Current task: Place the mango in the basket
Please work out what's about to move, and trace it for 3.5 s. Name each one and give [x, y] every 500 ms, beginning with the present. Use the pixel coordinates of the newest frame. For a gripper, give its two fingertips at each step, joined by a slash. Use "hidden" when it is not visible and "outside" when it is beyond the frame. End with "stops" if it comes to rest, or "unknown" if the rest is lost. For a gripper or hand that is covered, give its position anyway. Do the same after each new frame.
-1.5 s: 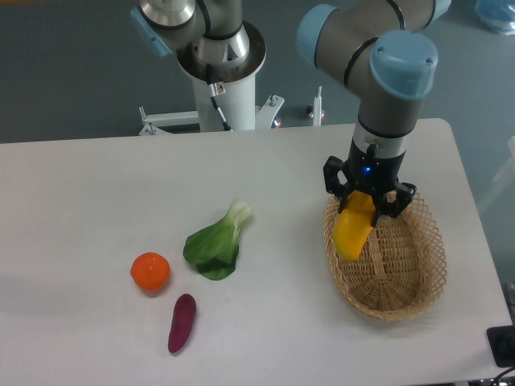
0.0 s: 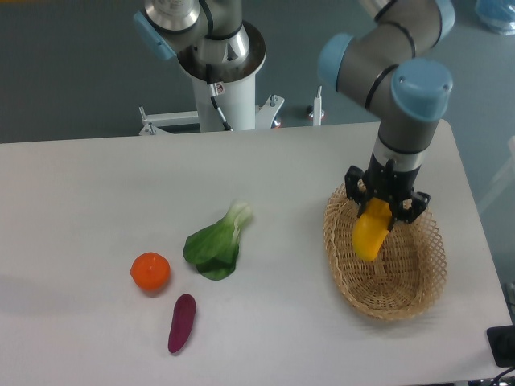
yellow mango: [372, 229] [368, 239] stops
gripper: [387, 224]/[365, 215] [378, 236]/[358, 228] [376, 233]/[357, 225] [374, 233]/[354, 224] [391, 237]/[350, 220] [413, 229]/[368, 213] [423, 220]/[377, 201] [433, 203]/[387, 180]

